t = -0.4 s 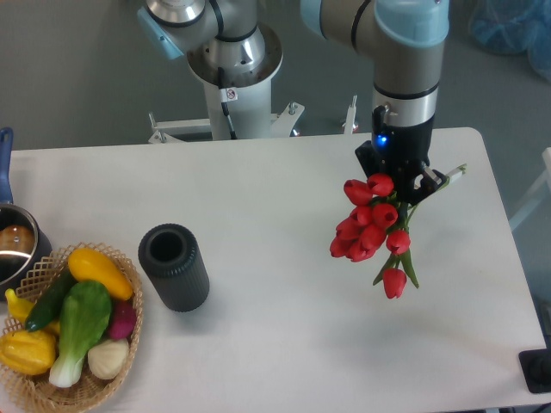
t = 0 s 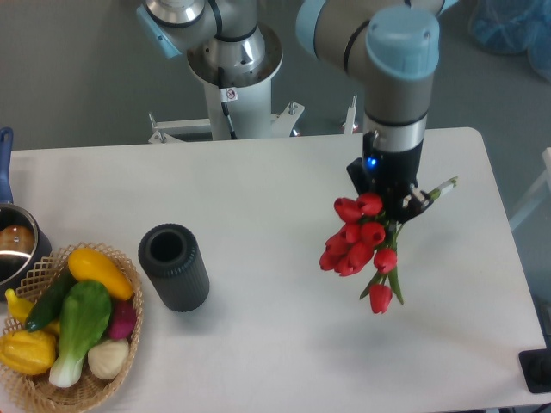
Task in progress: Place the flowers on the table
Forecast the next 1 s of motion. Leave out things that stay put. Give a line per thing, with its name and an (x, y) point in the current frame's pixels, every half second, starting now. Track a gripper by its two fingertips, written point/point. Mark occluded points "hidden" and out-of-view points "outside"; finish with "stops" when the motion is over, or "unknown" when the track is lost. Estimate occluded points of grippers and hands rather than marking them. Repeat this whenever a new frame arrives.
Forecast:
red tulip bouquet: (370, 241) (342, 269) (312, 301)
gripper: (390, 220)/(389, 220) (355, 257)/(354, 256) (348, 269)/(320, 247)

